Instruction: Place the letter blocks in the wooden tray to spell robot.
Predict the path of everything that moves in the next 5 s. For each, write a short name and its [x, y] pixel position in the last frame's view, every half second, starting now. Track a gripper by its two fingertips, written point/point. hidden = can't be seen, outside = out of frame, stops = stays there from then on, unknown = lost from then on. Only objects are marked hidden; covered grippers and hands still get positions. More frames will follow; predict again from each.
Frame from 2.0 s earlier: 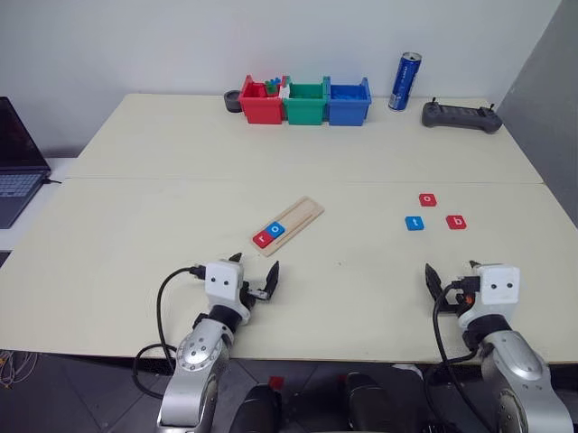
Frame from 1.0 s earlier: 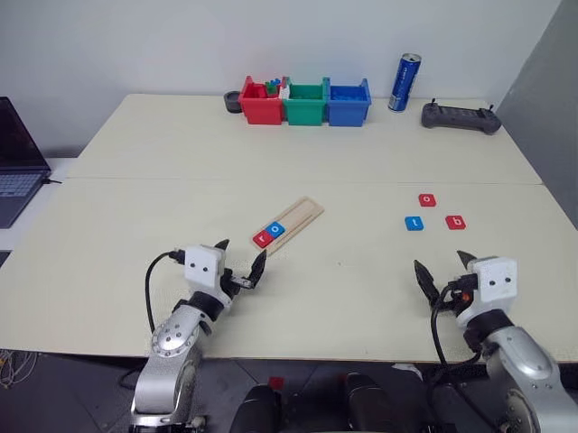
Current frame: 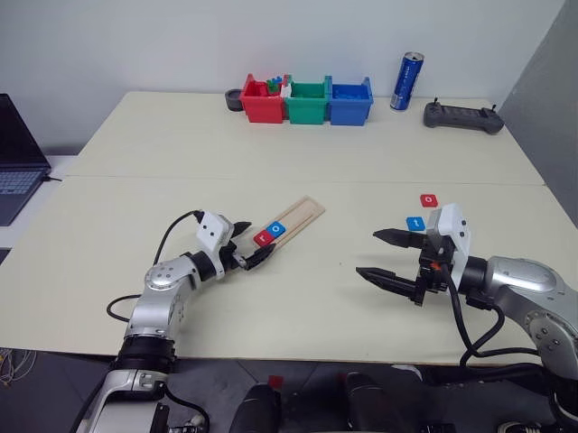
wooden tray: [288, 226] [288, 226] [288, 225] [306, 233] [348, 255] [390, 277] [393, 275] [396, 276] stops
red letter r block: [264, 238] [264, 238] [264, 238] [279, 243] [316, 257] [353, 271] [357, 270] [360, 272] stops
blue letter o block: [276, 229] [276, 229] [276, 229] [292, 235] [332, 253] [371, 272] [375, 270] [378, 272] stops
left gripper: [252, 224]/[275, 244] [257, 226]/[280, 247] [260, 227]/[281, 248] [277, 231]/[293, 253] [318, 244]/[327, 272] [359, 256]/[360, 290] [362, 255]/[366, 290] [365, 257]/[369, 292] [368, 253]/[372, 289] [359, 246]/[366, 284] [340, 236]/[355, 272]
right gripper: [356, 269]/[373, 235] [355, 270]/[373, 235] [356, 269]/[375, 235] [367, 270]/[385, 235] [396, 279]/[412, 239] [425, 287]/[439, 244] [416, 282]/[430, 241] [414, 277]/[428, 236] [412, 272]/[427, 232] [414, 269]/[430, 230] [421, 259]/[439, 225]

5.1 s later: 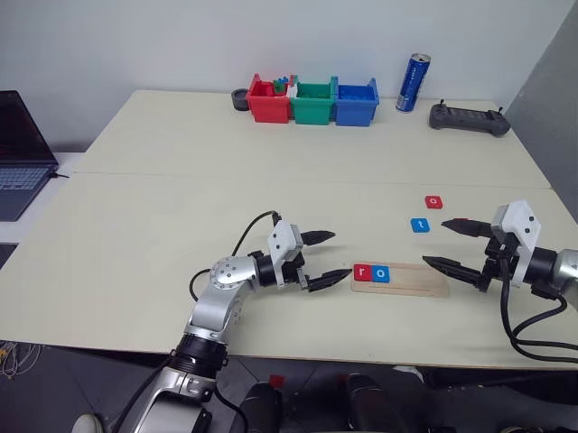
red letter b block: [462, 225] [462, 225] [460, 224] [459, 223] [469, 231] [479, 254] [467, 278] [474, 283] [471, 281] [467, 279] [465, 278]
left gripper: [336, 235]/[352, 270] [334, 243]/[349, 280] [334, 243]/[349, 281] [332, 244]/[347, 281] [334, 244]/[348, 283] [337, 246]/[351, 285] [339, 248]/[352, 288] [340, 248]/[354, 287] [343, 249]/[356, 289] stops
right gripper: [422, 257]/[441, 224] [439, 239]/[472, 221] [443, 223]/[473, 215] [448, 224]/[471, 220] [459, 234]/[479, 230] [468, 256]/[491, 253] [453, 275]/[482, 273] [422, 190]/[456, 173] [450, 265]/[458, 229] [468, 297]/[464, 259] [463, 291]/[460, 263]

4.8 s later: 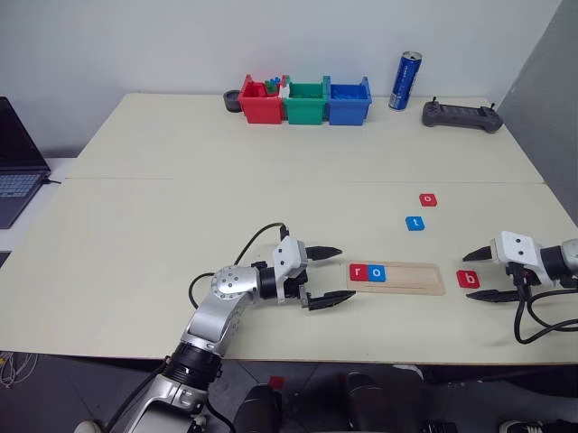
red letter b block: [468, 279] [460, 276] [406, 268] [396, 270] [399, 270] [399, 271] [398, 271] [397, 270] [396, 270] stops
right gripper: [466, 295]/[462, 260] [458, 286]/[456, 267] [404, 278]/[404, 259] [394, 281]/[394, 261] [397, 280]/[397, 260] [397, 281]/[397, 261] [396, 278]/[395, 254] [396, 267]/[396, 248] [391, 252]/[391, 249] [392, 261]/[392, 258] [403, 255]/[404, 245]

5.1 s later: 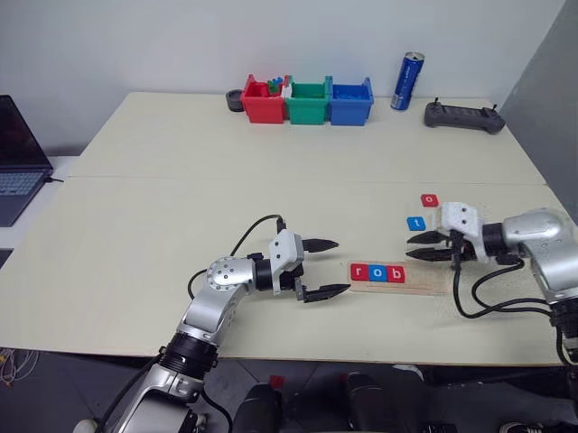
red letter o block: [429, 200] [429, 200] [426, 198] [423, 198] [429, 199] [467, 246] [475, 268] [475, 272] [480, 275] stops
right gripper: [406, 253]/[406, 241] [419, 199]/[443, 192] [418, 198]/[440, 193] [410, 199]/[435, 196] [419, 201]/[440, 198] [456, 247]/[478, 245] [455, 242]/[480, 240] [446, 217]/[473, 210] [457, 253]/[475, 224] [476, 286]/[478, 251] [471, 294]/[468, 259]

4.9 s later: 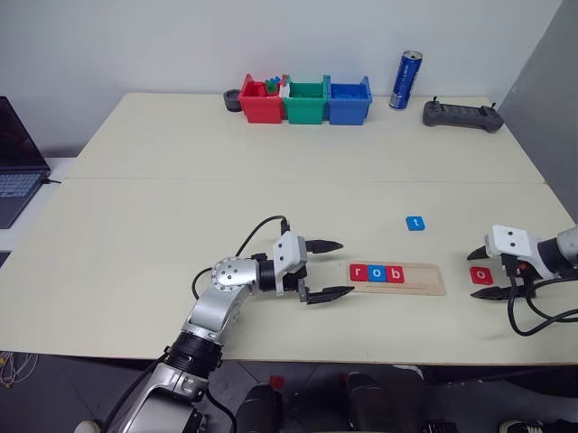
red letter o block: [480, 275] [480, 275] [449, 262] [427, 263] [416, 271] [416, 272] stops
right gripper: [471, 295]/[467, 259] [474, 292]/[471, 259] [443, 274]/[442, 251] [421, 272]/[420, 253] [409, 280]/[409, 260] [410, 283]/[409, 260] [409, 292]/[407, 255] [412, 283]/[412, 250] [415, 285]/[416, 274] [414, 294]/[415, 291] [413, 286]/[414, 283]

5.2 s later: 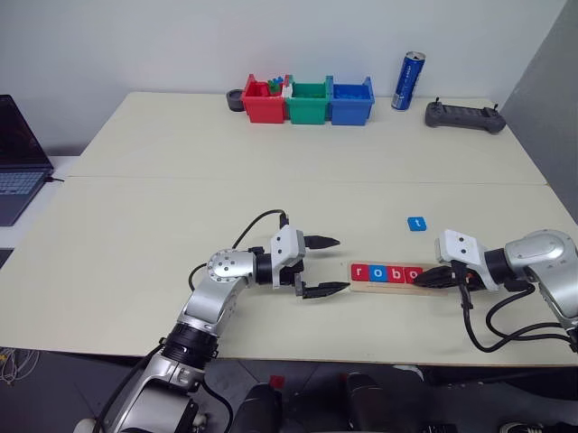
blue letter t block: [416, 224] [416, 224] [416, 224] [416, 224] [415, 223] [415, 223] [415, 223] [414, 222] [423, 230] [447, 251] [462, 265]
right gripper: [413, 282]/[414, 280] [421, 278]/[422, 276] [426, 274]/[427, 271] [420, 266]/[421, 263] [424, 240]/[427, 236] [408, 220]/[425, 215] [401, 220]/[428, 216] [402, 225]/[426, 222] [414, 231]/[434, 229] [437, 251]/[458, 249] [452, 265]/[473, 263]

